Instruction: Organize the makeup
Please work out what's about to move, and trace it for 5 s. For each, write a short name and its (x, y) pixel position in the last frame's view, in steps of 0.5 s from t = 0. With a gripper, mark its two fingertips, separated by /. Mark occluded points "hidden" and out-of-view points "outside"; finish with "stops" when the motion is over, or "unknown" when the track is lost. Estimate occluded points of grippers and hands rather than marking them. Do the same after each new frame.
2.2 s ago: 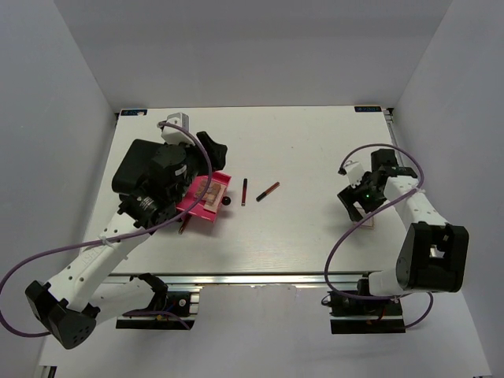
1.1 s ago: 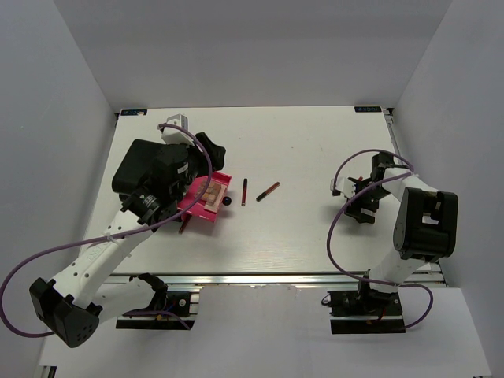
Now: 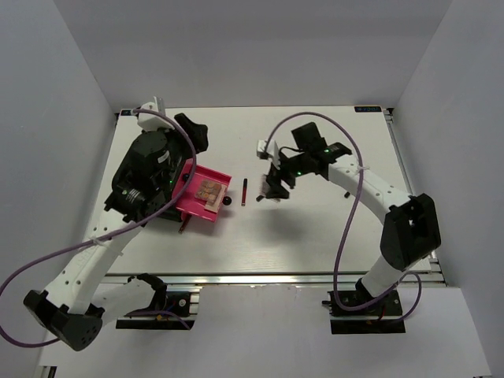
small square makeup palette: (270, 188) (211, 172) (196, 193) (197, 197) (199, 200) (200, 201) (198, 202) (198, 202) (198, 202) (197, 201) (194, 200)
robot's left gripper: (185, 131)/(205, 126) (150, 132)/(169, 123) (145, 137)/(164, 127) (143, 140)/(161, 130) (143, 140)/(162, 130) (144, 141)/(162, 130) (148, 139)/(167, 129) (172, 130)/(172, 130) (133, 145)/(152, 132) (124, 163)/(145, 152) (115, 156)/(134, 148)
robot's right gripper: (266, 195)/(268, 177) (198, 183)/(205, 169) (188, 197)/(194, 184) (190, 209)/(196, 198) (192, 208)/(198, 195) (194, 203)/(199, 188) (194, 206)/(199, 188) (231, 168)/(231, 168) (254, 196)/(254, 196) (229, 189)/(229, 189) (226, 191)/(226, 191)

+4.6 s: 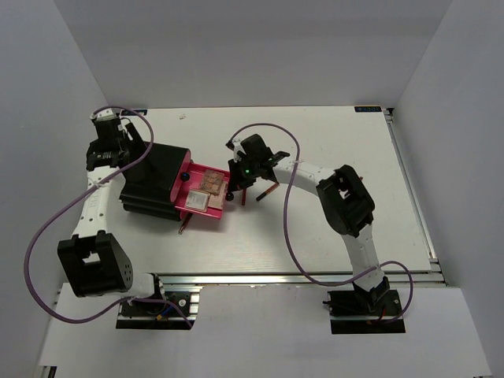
pink drawer with black knob: (203, 191) (200, 190) (179, 185) (167, 183) stops
small square makeup palette: (197, 201) (193, 199) (177, 195) hidden hidden hidden hidden hidden hidden hidden hidden
robot's left gripper: (119, 161)/(141, 151) (121, 152)/(134, 146) (124, 149)/(137, 144) (124, 149)/(139, 144) stops
robot's right gripper: (228, 190)/(228, 190) (224, 190)/(224, 190) (197, 182)/(197, 182) (188, 183)/(189, 183) (185, 180)/(186, 180) (194, 197)/(201, 193) (186, 198)/(193, 195) (189, 197)/(193, 195) (205, 200)/(206, 200) (191, 194)/(199, 189) (190, 199)/(198, 195)

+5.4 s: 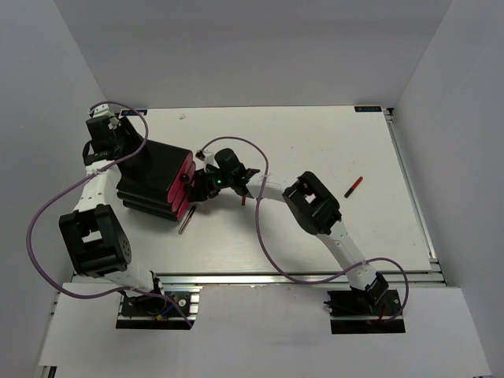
pink drawer with black knob: (175, 194) (177, 195) (187, 197) (192, 199) stops
brownish lip gloss tube: (187, 220) (187, 220) (203, 228) (215, 236) (225, 243) (231, 247) (229, 241) (220, 205) hidden hidden hidden
robot's left gripper: (130, 147)/(144, 140) (130, 147)/(144, 140) (132, 148)/(145, 141) (132, 150)/(147, 141) (128, 152)/(144, 141) (95, 144)/(116, 126) (104, 151)/(126, 136) (116, 162)/(139, 151) (118, 164)/(140, 152) (121, 162)/(142, 151) (148, 148)/(148, 148)
robot's right gripper: (188, 200)/(193, 197) (192, 200)/(197, 198) (201, 202)/(205, 200) (211, 206)/(218, 198) (240, 233)/(233, 222) (237, 247)/(229, 239) (236, 240)/(236, 240) (217, 196)/(216, 195) (206, 192)/(205, 190) (202, 196)/(198, 190) (210, 187)/(209, 185)

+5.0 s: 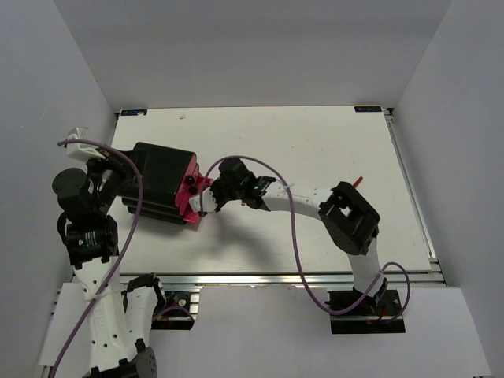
robot's left gripper: (147, 149)/(147, 149) (220, 165)/(232, 164) (234, 185)/(251, 185) (238, 187)/(248, 188) (242, 187)/(243, 187) (216, 170)/(218, 171) (199, 184)/(200, 185) (199, 186)/(201, 186) (204, 183)/(204, 183) (251, 186)/(261, 190) (264, 189)/(272, 193)
robot's right gripper: (207, 189)/(205, 187) (292, 157)/(306, 143) (323, 159)/(328, 157) (322, 161)/(328, 159) (321, 161)/(327, 159) (321, 163)/(326, 161) (321, 162)/(326, 161) (321, 162)/(326, 161) (321, 164)/(327, 163) stops

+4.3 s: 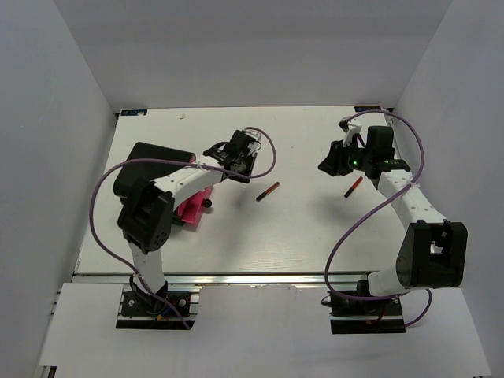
bright red lip gloss tube: (354, 187) (354, 187) (354, 187) (354, 187) (354, 187) (354, 187) (354, 187) (354, 187) (354, 186) (304, 191) hidden
robot's left gripper: (240, 176)/(247, 178) (263, 191)/(274, 196) (264, 187)/(265, 188) (236, 181)/(238, 182) (200, 186)/(201, 187) (194, 184)/(204, 187) (215, 169)/(225, 171) (223, 151)/(239, 151) (207, 151)/(227, 149) (197, 140)/(219, 135) (175, 130)/(199, 122)
robot's right gripper: (319, 166)/(325, 164) (319, 168)/(326, 165) (321, 167)/(328, 165) (321, 171)/(328, 168) (321, 171)/(328, 168) (321, 171)/(328, 168) (342, 171)/(354, 170) (348, 187)/(361, 189) (351, 188)/(354, 189) (316, 186)/(317, 185) (244, 195)/(243, 193)

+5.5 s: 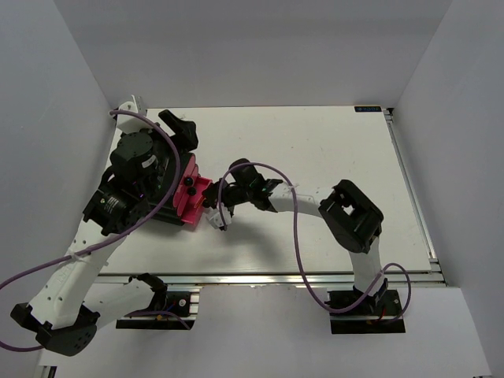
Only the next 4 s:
pink drawer with black knob: (192, 201) (192, 201) (191, 201) (191, 201) (191, 201) (184, 199) (176, 197) stops
robot's left gripper: (169, 132)/(192, 122) (171, 137)/(194, 127) (171, 139)/(194, 128) (141, 144)/(149, 137) (115, 159)/(135, 147) (126, 157)/(144, 147) (126, 158)/(145, 147) (107, 149)/(128, 134) (133, 130)/(154, 123)
robot's right gripper: (205, 195)/(203, 193) (200, 196)/(198, 194) (203, 198)/(197, 190) (220, 177)/(220, 177) (215, 194)/(215, 194) (203, 200)/(203, 200) (196, 198)/(196, 198) (241, 184)/(256, 174) (271, 163)/(290, 148)

